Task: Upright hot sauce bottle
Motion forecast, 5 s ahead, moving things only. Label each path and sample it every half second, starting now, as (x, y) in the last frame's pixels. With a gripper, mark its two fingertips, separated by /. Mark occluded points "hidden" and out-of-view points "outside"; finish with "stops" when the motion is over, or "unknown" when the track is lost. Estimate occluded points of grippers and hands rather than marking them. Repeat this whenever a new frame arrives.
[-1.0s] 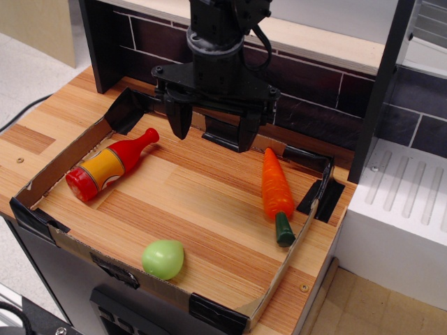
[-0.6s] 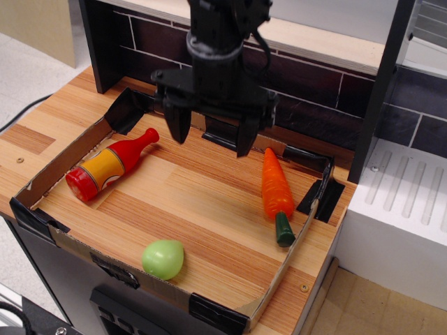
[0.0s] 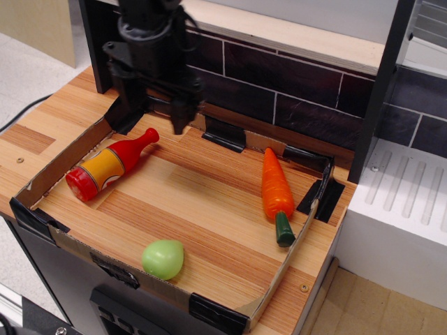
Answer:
red hot sauce bottle with yellow label: (111, 165) (111, 165) (111, 165) (111, 165) (112, 167) (122, 167) (169, 138) (184, 125) (193, 121) (196, 127) (199, 133)
black robot gripper: (131, 114)/(178, 134) (122, 116)/(161, 136) (124, 131)/(159, 154) (134, 139)/(157, 156) (138, 146)/(151, 156) (148, 140)/(161, 151) (191, 96)/(203, 104) (197, 77)/(211, 84) (196, 69)/(212, 77) (188, 70)/(213, 80) (180, 72)/(214, 83)

